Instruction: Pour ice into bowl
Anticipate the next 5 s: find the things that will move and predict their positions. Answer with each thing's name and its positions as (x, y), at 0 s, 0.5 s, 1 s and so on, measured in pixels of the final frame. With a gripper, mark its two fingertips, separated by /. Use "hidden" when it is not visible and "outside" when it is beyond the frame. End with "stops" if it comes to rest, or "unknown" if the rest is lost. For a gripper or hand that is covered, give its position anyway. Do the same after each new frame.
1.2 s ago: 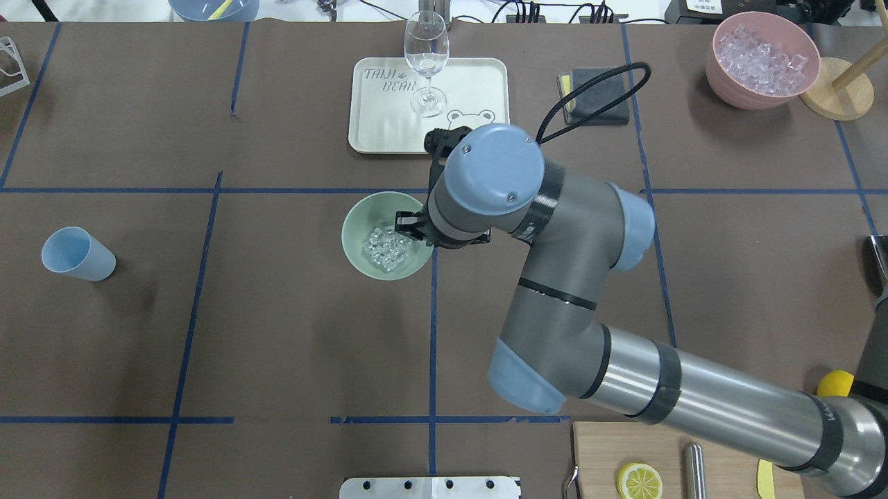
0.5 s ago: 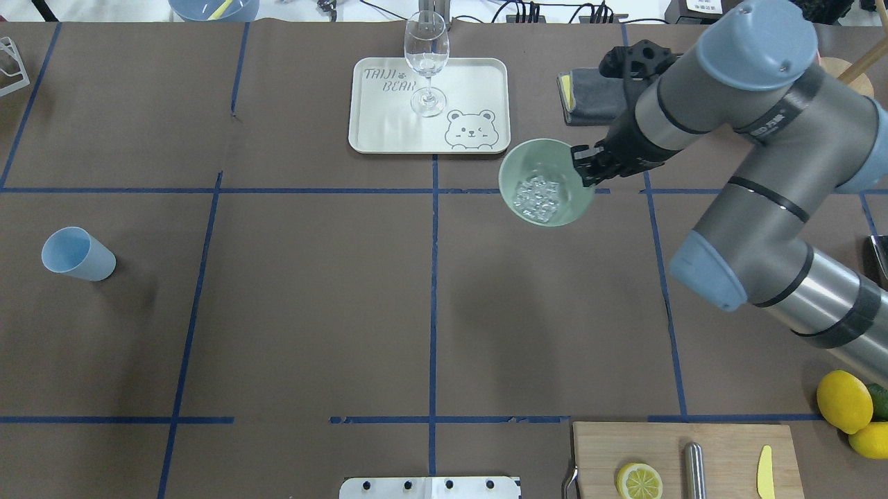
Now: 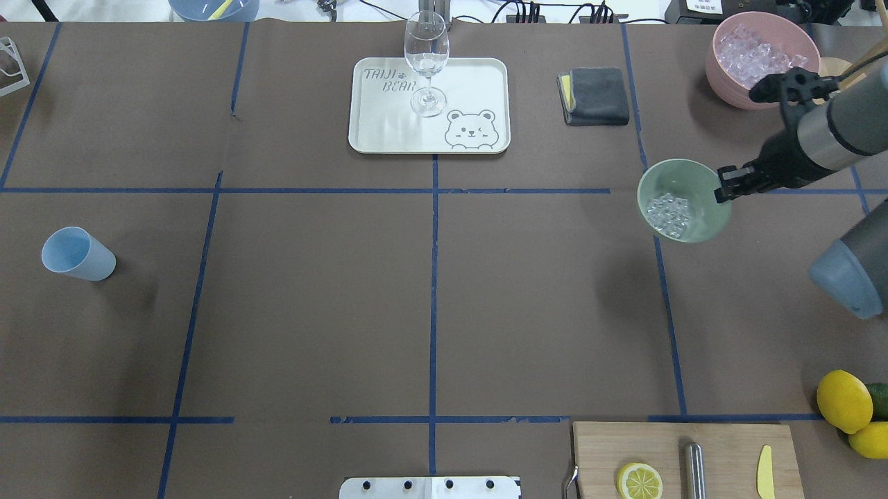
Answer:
green bowl with ice: (684, 201) (718, 223) (749, 244) stops
robot's right gripper: (718, 199)/(720, 199) (775, 236)/(778, 236) (780, 242)/(782, 242) (770, 235)/(778, 234) (803, 197)/(849, 193) outside outside outside outside outside outside

